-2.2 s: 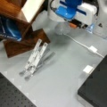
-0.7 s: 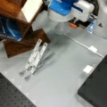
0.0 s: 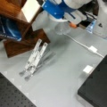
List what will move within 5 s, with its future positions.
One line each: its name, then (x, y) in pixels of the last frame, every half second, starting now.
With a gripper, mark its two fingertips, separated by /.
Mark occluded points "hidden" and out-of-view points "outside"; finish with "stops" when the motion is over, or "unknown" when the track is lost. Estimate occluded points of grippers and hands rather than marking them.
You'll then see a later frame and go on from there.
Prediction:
cream spiral notebook: (33, 5) (33, 5) (33, 5) (33, 5) (33, 5) (33, 5) (33, 4) (34, 5) (37, 10) (41, 16) (44, 25)
gripper: (48, 5)/(61, 17) (42, 2)/(56, 13) outside/(53, 8) outside/(47, 2) outside/(47, 0) outside/(47, 2) outside/(44, 0) outside (46, 3)/(47, 4) (51, 10)/(52, 11) (55, 20)/(56, 21)

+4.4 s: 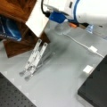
cream spiral notebook: (41, 14) (43, 23) (44, 33) (41, 39) (40, 42) (38, 43) (36, 44) (37, 45) (37, 46) (38, 48) (38, 49)
gripper: (50, 8)/(51, 9) (55, 18)/(56, 19) (53, 29)/(53, 30) (51, 37)/(51, 37) (48, 39)/(49, 39) (45, 40)/(45, 40) (43, 41)/(43, 41) (44, 42)/(45, 42) (46, 41)/(47, 41) (47, 41)/(50, 41) (46, 41)/(53, 41)

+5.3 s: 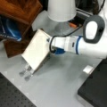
gripper: (48, 40)/(57, 41) (58, 38)/(67, 41) (65, 34)/(74, 40) (74, 31)/(86, 39) (78, 29)/(91, 37) (82, 29)/(95, 35) (86, 27)/(99, 32) (87, 28)/(100, 33) (88, 29)/(98, 33) (92, 32)/(94, 32) (93, 37)/(93, 37)

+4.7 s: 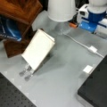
gripper: (93, 33)/(94, 33) (93, 39)/(93, 39) (93, 42)/(93, 42) (92, 45)/(92, 45) (90, 47)/(90, 47) (90, 48)/(90, 48) (89, 48)/(89, 48) (89, 47)/(90, 47) (90, 44)/(90, 44) (91, 42)/(91, 42) (94, 38)/(94, 38)

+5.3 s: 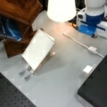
gripper: (94, 37)/(94, 37) (91, 35)/(97, 38) (87, 33)/(101, 37) (86, 35)/(101, 40) (80, 42)/(95, 47) (79, 47)/(94, 51) (79, 54)/(93, 56) (79, 61)/(92, 63) (81, 64)/(93, 65) (83, 68)/(94, 68) (83, 69)/(94, 69)

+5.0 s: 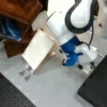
black box lid with white handle: (99, 87) (99, 87) (99, 87) (99, 87) (99, 87) (99, 87) (99, 87) (99, 87) (99, 87) (101, 86) (103, 86)
gripper: (83, 69)/(94, 69) (86, 69)/(96, 68) (87, 68)/(96, 66) (88, 69)/(96, 66) (88, 70)/(96, 67) (88, 70)/(96, 68) (89, 70)/(94, 68) (91, 70)/(91, 70) (90, 70)/(91, 70) (93, 69)/(93, 68) (97, 66)/(97, 66)

